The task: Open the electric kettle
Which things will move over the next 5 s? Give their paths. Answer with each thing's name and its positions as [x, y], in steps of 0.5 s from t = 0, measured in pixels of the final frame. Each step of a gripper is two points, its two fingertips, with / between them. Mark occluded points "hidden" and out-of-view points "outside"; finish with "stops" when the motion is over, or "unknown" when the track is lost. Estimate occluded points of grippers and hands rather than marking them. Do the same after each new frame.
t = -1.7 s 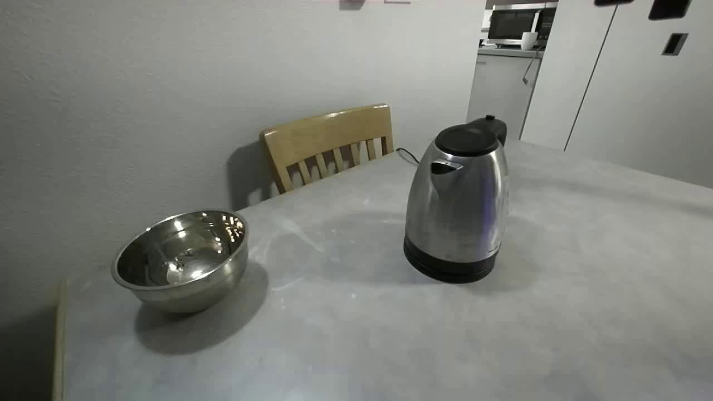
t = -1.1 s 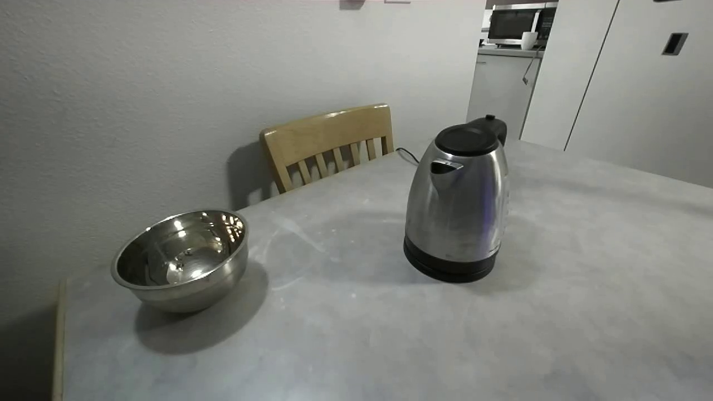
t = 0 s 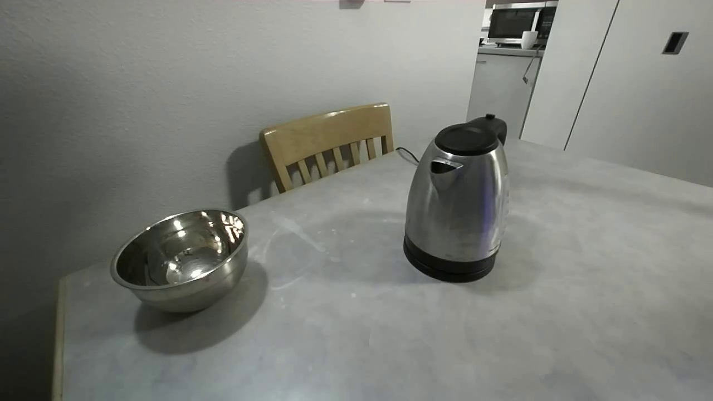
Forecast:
gripper: outside [521, 31]/[481, 10] [499, 62]/[468, 50] [490, 69]/[480, 67] [498, 74]/[497, 74] [511, 84]/[510, 84] [499, 104]/[499, 104] [496, 115]/[495, 115] [494, 114]/[494, 114] [499, 121]/[498, 121] [490, 110]/[489, 110]

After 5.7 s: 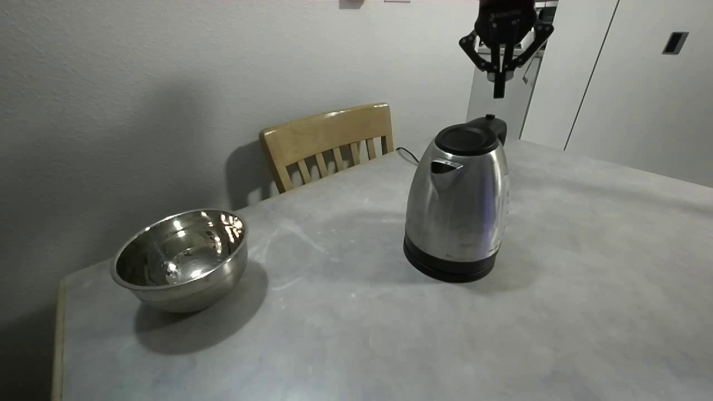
gripper: [498, 100]/[498, 100] [495, 113]/[495, 113] [492, 109]/[492, 109] [490, 110]/[489, 110] [490, 110]/[490, 110] [495, 114]/[495, 114] [498, 116]/[497, 116] stops

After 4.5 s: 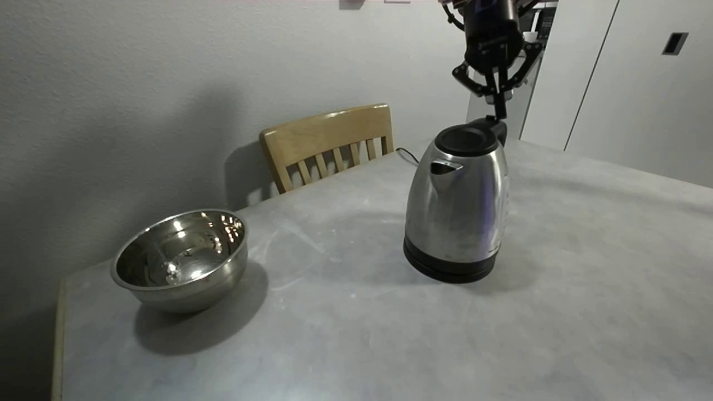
gripper: [501, 120]/[501, 120] [500, 119]/[499, 119] [494, 113]/[493, 113] [490, 105]/[489, 105] [489, 115]/[489, 115] [490, 115]/[490, 116] [497, 118]/[496, 118] [496, 119]/[496, 119] [491, 112]/[490, 112] [494, 68]/[493, 68] [510, 55]/[509, 55]

